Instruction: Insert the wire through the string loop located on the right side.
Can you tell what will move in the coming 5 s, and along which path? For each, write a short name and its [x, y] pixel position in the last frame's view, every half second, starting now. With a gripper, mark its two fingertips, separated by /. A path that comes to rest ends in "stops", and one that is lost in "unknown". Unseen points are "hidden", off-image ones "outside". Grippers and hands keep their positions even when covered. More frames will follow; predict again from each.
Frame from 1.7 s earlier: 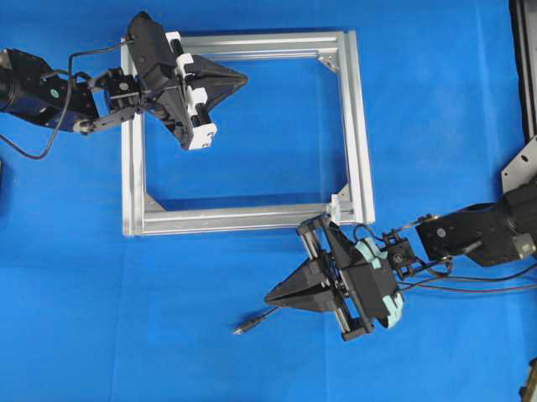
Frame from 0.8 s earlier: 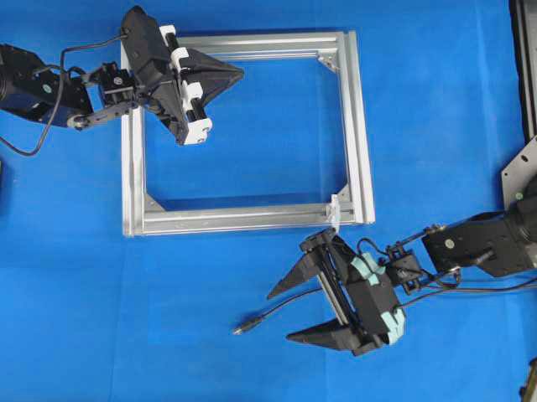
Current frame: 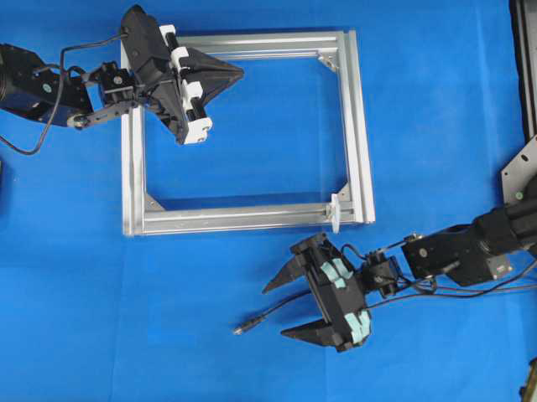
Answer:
black wire with plug: [384, 301] [384, 300] [384, 300] [385, 301] [385, 303] [386, 304] [386, 306] [386, 308] [401, 300] [425, 287] [449, 273]
robot's right gripper: [286, 337]/[268, 290] [284, 330]/[270, 291] [280, 310]/[279, 308] [282, 310]/[282, 309] [288, 308]/[287, 307] [289, 309]/[288, 307] [289, 310]/[288, 308] [290, 311]/[289, 310] [319, 312]/[318, 310] [394, 290]/[394, 289] [412, 281]/[411, 280]

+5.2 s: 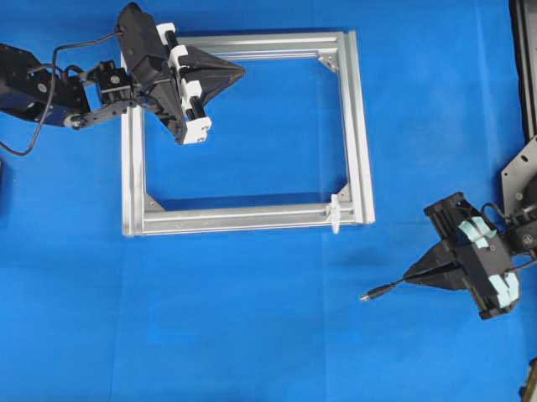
black wire with plug: [450, 273] [444, 239] [440, 209] [440, 197] [439, 197] [437, 198] [435, 199] [424, 206] [413, 214] stops
robot's left gripper: [239, 75]/[240, 79] [240, 77]/[241, 80] [241, 80]/[243, 84] [242, 80]/[243, 83] [242, 80]/[243, 83] [242, 79]/[243, 83] [242, 79]/[244, 83] [243, 80]/[244, 84] [243, 81]/[244, 85] [249, 107]/[250, 111] [251, 201]/[251, 205]
robot's right gripper: [412, 281]/[411, 280] [400, 247]/[399, 245] [393, 207]/[393, 205] [393, 206]/[393, 205] [393, 206]/[393, 204] [392, 206]/[392, 204] [389, 207]/[389, 205] [359, 211]/[358, 210] [342, 213]/[342, 212] stops

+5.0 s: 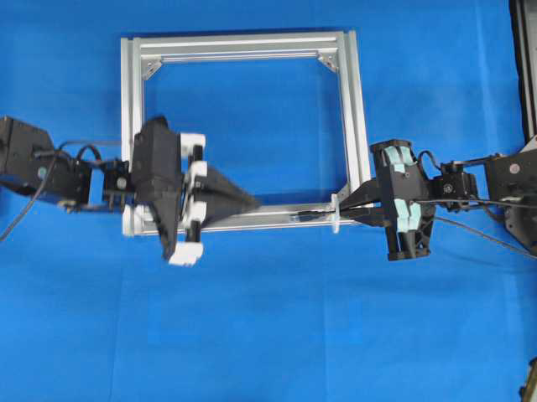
robot's left gripper: [251, 207]/[251, 211] [261, 222]/[261, 226] [312, 214]/[312, 218] [311, 213]/[311, 217] [310, 186]/[311, 244] [309, 192]/[310, 247] [307, 197]/[309, 249] [309, 196]/[311, 248] [309, 196]/[312, 249] [309, 201]/[311, 245] [314, 218]/[314, 226]

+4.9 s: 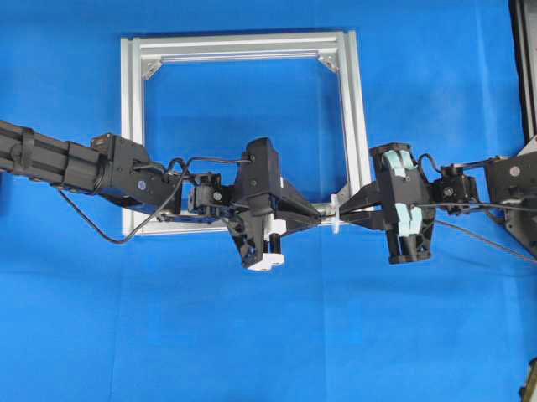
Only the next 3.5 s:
black wire with plug: [413, 218] [413, 218] [408, 219] [378, 221] [346, 224] [330, 226] [332, 223] [336, 221]
robot's left gripper: [314, 218]/[315, 226] [314, 218]/[314, 226] [312, 218]/[313, 226] [253, 209]/[253, 218] [163, 210]/[162, 218] [138, 215]/[137, 224] [135, 207]/[131, 232] [137, 195]/[130, 244]
robot's right gripper: [342, 217]/[342, 215] [345, 232]/[342, 201] [348, 242]/[343, 191] [348, 242]/[343, 191] [347, 241]/[343, 190] stops

